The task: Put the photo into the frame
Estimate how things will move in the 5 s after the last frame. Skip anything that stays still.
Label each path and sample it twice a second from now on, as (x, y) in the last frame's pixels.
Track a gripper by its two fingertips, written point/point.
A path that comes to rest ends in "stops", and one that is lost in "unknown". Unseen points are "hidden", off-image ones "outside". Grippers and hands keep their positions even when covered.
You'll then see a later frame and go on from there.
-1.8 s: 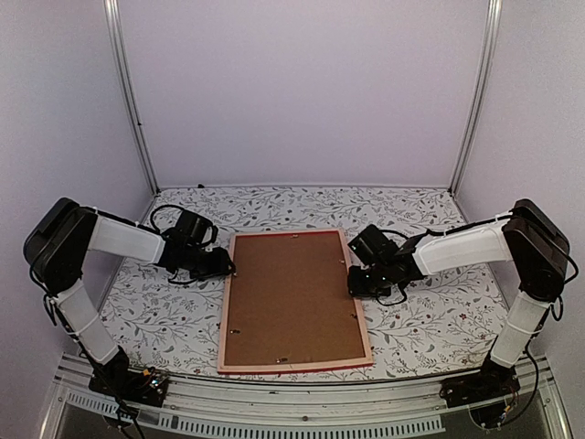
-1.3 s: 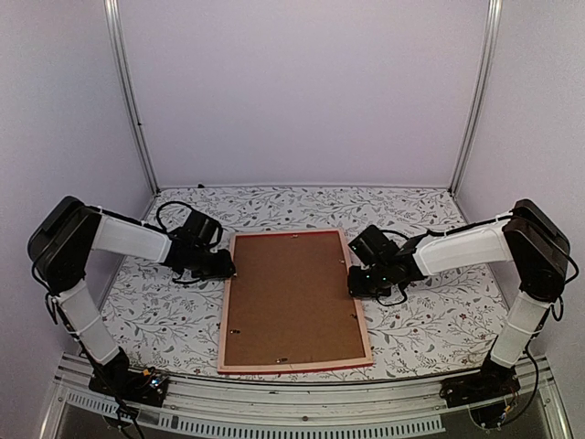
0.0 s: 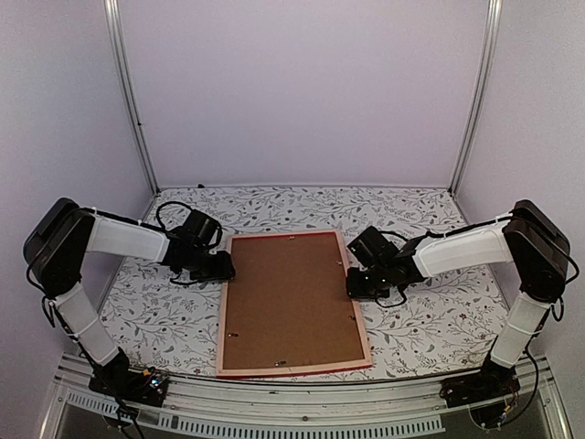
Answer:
robot's right gripper: (348, 292)/(354, 293) (348, 293)/(354, 293) (348, 293)/(354, 293) (348, 293)/(354, 293) (347, 293)/(352, 294) (344, 301)/(349, 302) stops

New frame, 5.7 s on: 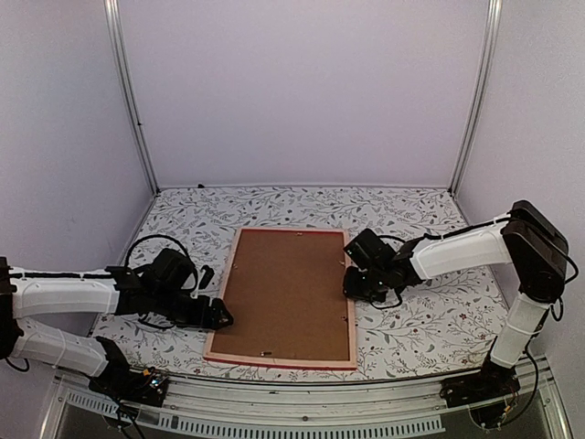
red-edged wooden picture frame: (287, 295) (295, 290) stops
robot's left gripper: (207, 324)/(233, 322) (208, 320)/(232, 322) (215, 314)/(239, 318) (224, 311)/(239, 314) (226, 310)/(236, 310) (224, 310)/(240, 310) (227, 308)/(238, 308) (227, 308)/(235, 307) (217, 314)/(237, 313) (227, 312)/(239, 311) (227, 313)/(234, 313)

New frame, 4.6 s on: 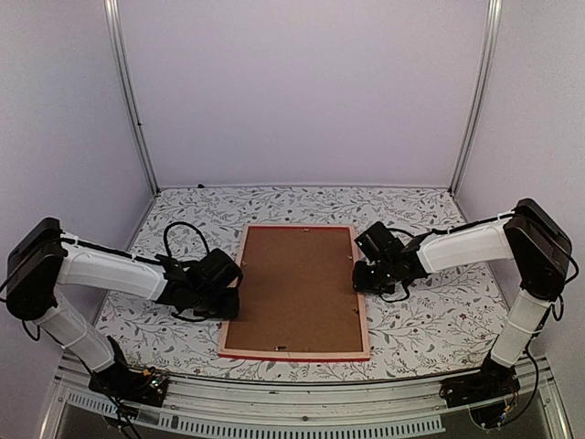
red-edged wooden picture frame: (297, 290) (297, 290) (296, 291) (295, 292) (298, 293) (302, 295) (305, 297) (303, 305) (302, 304) (298, 291) (291, 276)
robot's left gripper: (227, 312)/(238, 312) (227, 314)/(234, 313) (218, 318)/(237, 317) (226, 320)/(234, 319) (225, 319)/(234, 318) (216, 309)/(241, 309) (224, 262)/(253, 264) (229, 247)/(256, 253) (238, 257)/(250, 260) (223, 256)/(229, 256) (209, 295)/(221, 292)
robot's right gripper: (356, 285)/(361, 286) (355, 285)/(361, 286) (355, 285)/(360, 286) (355, 285)/(360, 286) (355, 285)/(360, 286) (358, 285)/(364, 285) (363, 279)/(367, 278) (346, 273)/(350, 271) (347, 268)/(358, 263) (363, 251)/(381, 248) (372, 265)/(393, 266)

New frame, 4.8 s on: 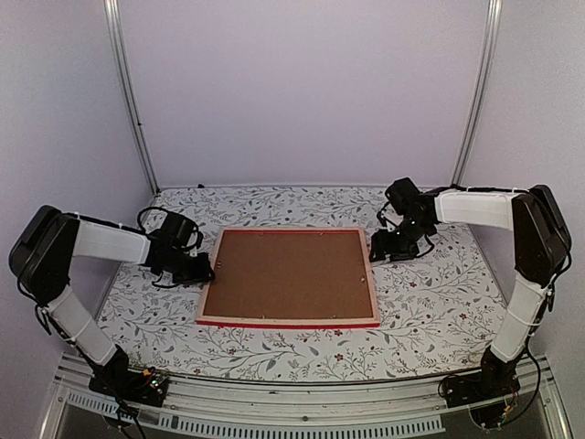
red-edged wooden picture frame: (290, 275) (292, 279) (292, 279) (292, 279) (292, 279) (292, 280) (291, 280) (291, 280) (290, 281) (292, 283) (297, 286)
robot's left gripper: (208, 281)/(216, 278) (198, 293)/(222, 288) (203, 281)/(227, 277) (202, 280)/(227, 276) (203, 279)/(227, 276) (202, 279)/(227, 276) (205, 277)/(222, 274) (210, 275)/(218, 273) (209, 279)/(219, 276) (210, 283)/(224, 278) (219, 273)/(240, 267)
robot's right gripper: (371, 260)/(391, 260) (368, 268)/(389, 269) (362, 270)/(381, 270) (362, 273)/(374, 272) (365, 272)/(373, 272) (362, 272)/(373, 272) (361, 273)/(373, 272) (361, 273)/(372, 273) (361, 273)/(372, 273) (363, 274)/(372, 274) (366, 297)/(382, 298)

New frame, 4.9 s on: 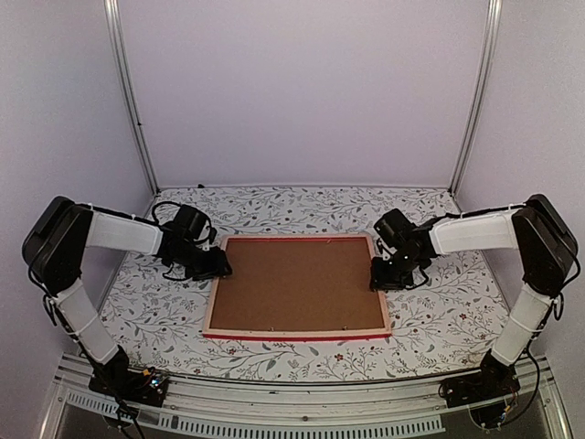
robot's left gripper: (218, 277)/(233, 273) (214, 273)/(235, 268) (209, 274)/(225, 271) (208, 272)/(224, 269) (211, 269)/(221, 267) (207, 267)/(222, 264) (211, 266)/(220, 264) (209, 268)/(218, 266) (205, 271)/(219, 267) (210, 270)/(217, 268) (208, 272)/(214, 270)
robot's right gripper: (369, 287)/(380, 288) (362, 298)/(383, 299) (359, 296)/(379, 297) stops

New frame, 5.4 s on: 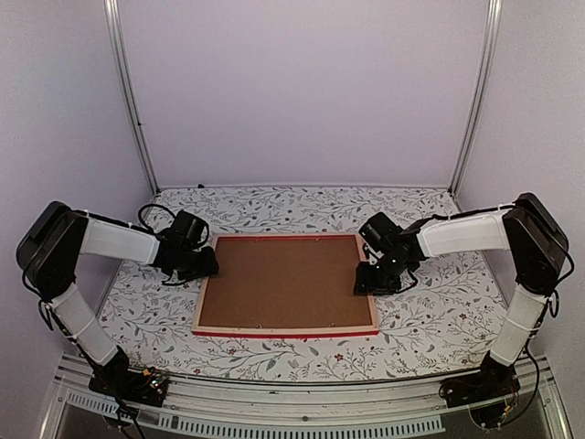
red-edged wooden picture frame: (286, 283) (282, 281) (281, 279) (291, 273) (290, 274) (284, 276) (283, 273) (279, 274) (277, 269) (277, 264) (277, 262)
robot's left gripper: (203, 273)/(218, 268) (200, 272)/(219, 266) (197, 255)/(225, 253) (274, 279)/(298, 297) (309, 311)/(318, 325) (315, 316)/(317, 320) (312, 304)/(315, 308) (308, 308)/(311, 312) (301, 293)/(314, 312) (301, 282)/(316, 309) (296, 282)/(304, 298)
robot's right gripper: (355, 292)/(371, 293) (359, 287)/(367, 287) (362, 275)/(368, 275) (369, 248)/(388, 248) (384, 267)/(405, 267) (377, 273)/(398, 275) (366, 270)/(385, 277) (366, 278)/(375, 285) (366, 270)/(372, 276) (368, 256)/(373, 262) (367, 253)/(372, 259)

